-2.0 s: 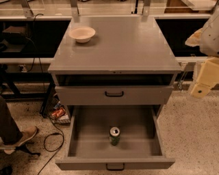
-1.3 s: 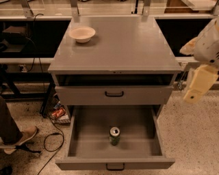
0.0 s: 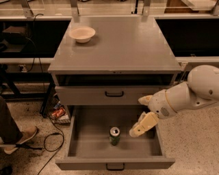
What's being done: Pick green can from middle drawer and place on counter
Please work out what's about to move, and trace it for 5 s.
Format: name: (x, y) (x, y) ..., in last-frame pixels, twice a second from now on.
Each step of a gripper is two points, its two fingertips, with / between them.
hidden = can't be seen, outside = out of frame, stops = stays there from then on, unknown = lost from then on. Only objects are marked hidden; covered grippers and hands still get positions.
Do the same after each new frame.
robot gripper: (132, 134)/(139, 100) (129, 135)/(137, 103) (123, 137)/(133, 110) (117, 138)/(130, 113) (118, 139)/(131, 114) (117, 141)/(131, 116) (115, 144)/(129, 119) (112, 146)/(125, 121) (110, 147)/(123, 122) (108, 143)/(118, 125) (108, 139)/(114, 127)

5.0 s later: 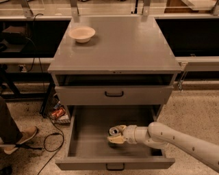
green can: (114, 137) (124, 130) (134, 123) (141, 117) (147, 111) (156, 104) (165, 94) (168, 86) (172, 77) (167, 59) (161, 44)
robot gripper: (108, 139)/(114, 127) (119, 132)/(125, 121) (129, 125)/(136, 115) (135, 118)/(142, 107) (141, 113)/(148, 102) (150, 106)/(157, 93) (158, 97)/(166, 83) (161, 89)/(169, 74) (165, 79)/(173, 64) (160, 62)/(167, 45) (155, 47)/(161, 30)

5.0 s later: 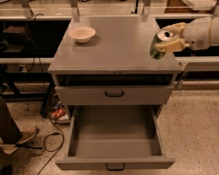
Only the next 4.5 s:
green can: (161, 44) (154, 41) (146, 40) (141, 40) (137, 41) (136, 42) (136, 44) stops
robot gripper: (155, 47)/(161, 30) (147, 43)/(152, 27) (139, 41)/(144, 26) (134, 39)/(139, 26) (130, 39)/(135, 27) (128, 39)/(134, 28) (129, 40)/(134, 29) (129, 41)/(135, 30) (133, 43)/(142, 29) (138, 45)/(152, 27)

